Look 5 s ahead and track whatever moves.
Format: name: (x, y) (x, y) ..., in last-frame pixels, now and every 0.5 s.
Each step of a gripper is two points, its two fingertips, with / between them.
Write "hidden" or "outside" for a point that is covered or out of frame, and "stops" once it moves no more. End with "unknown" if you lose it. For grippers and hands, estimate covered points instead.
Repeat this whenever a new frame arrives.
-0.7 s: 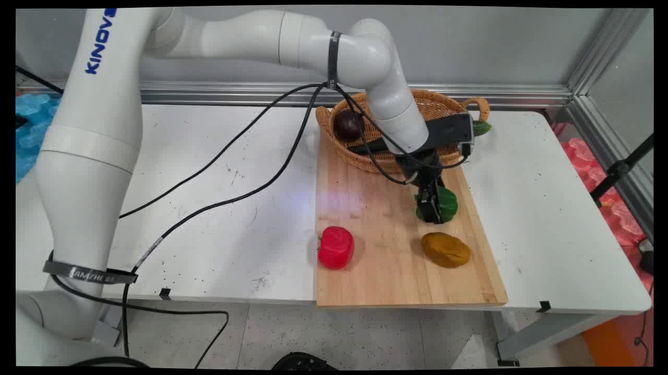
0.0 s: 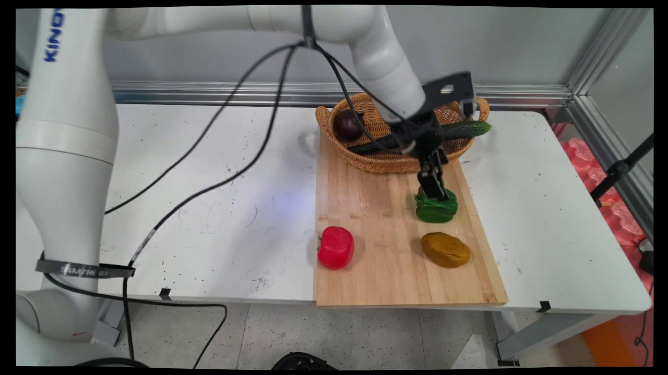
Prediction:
long green cucumber: (423, 135) (423, 135) (423, 135) (423, 135) (423, 135) (423, 135) (422, 135) (422, 125) (426, 96) (436, 74) (427, 85)
robot gripper: (439, 200)/(438, 178) (399, 171)/(400, 150) (358, 141)/(361, 121) (361, 122)/(362, 105) (386, 123)/(383, 106) (404, 141)/(400, 125) (413, 151)/(407, 136) (414, 143)/(410, 128) (420, 120)/(416, 104) (428, 101)/(424, 85) (418, 114)/(416, 95)

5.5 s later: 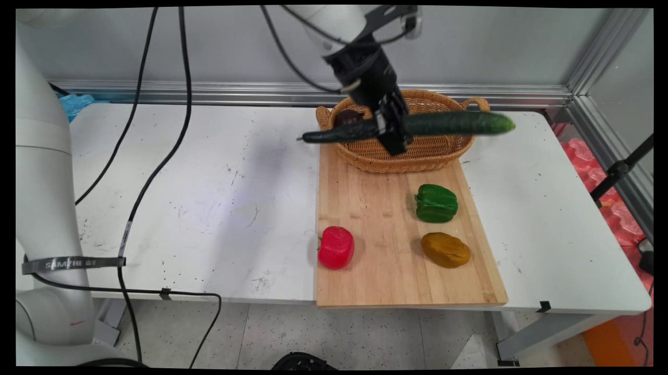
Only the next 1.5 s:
long green cucumber: (411, 125) (406, 151) (401, 178) (396, 202)
robot gripper: (397, 154)/(398, 133) (389, 178)/(391, 158) (382, 202)/(385, 182) (375, 224)/(379, 205)

